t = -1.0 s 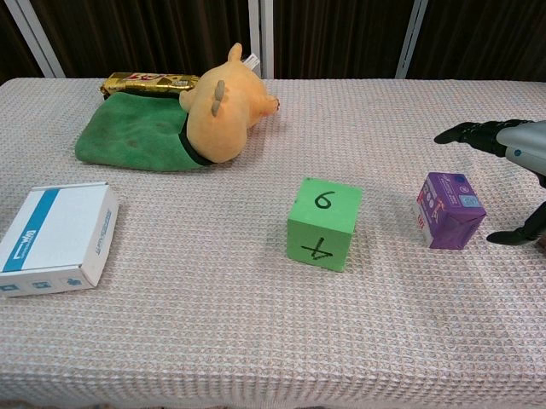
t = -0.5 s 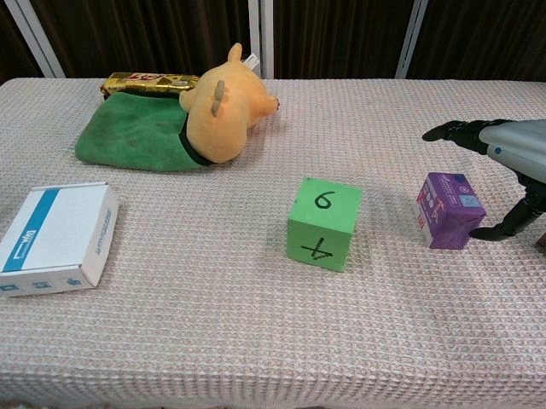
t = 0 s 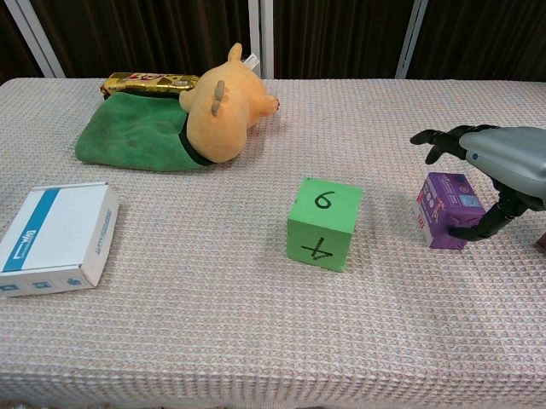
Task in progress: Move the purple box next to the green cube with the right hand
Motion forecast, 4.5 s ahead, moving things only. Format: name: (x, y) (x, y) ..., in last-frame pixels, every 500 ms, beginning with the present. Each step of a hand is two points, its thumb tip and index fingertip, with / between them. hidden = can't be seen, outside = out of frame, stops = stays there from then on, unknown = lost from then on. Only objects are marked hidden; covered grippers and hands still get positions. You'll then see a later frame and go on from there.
purple box: (449, 210) (446, 194) (425, 193) (437, 199) (435, 199) (424, 195) (400, 186) (403, 199) (412, 205) (414, 204)
right robot hand: (450, 232)/(411, 141) (447, 215)/(412, 124) (432, 212)/(404, 123) (454, 221)/(417, 137) (450, 224)/(405, 140) (423, 222)/(381, 142) (398, 208)/(377, 122) (404, 209)/(390, 136) (430, 217)/(404, 128) (477, 211)/(441, 95)

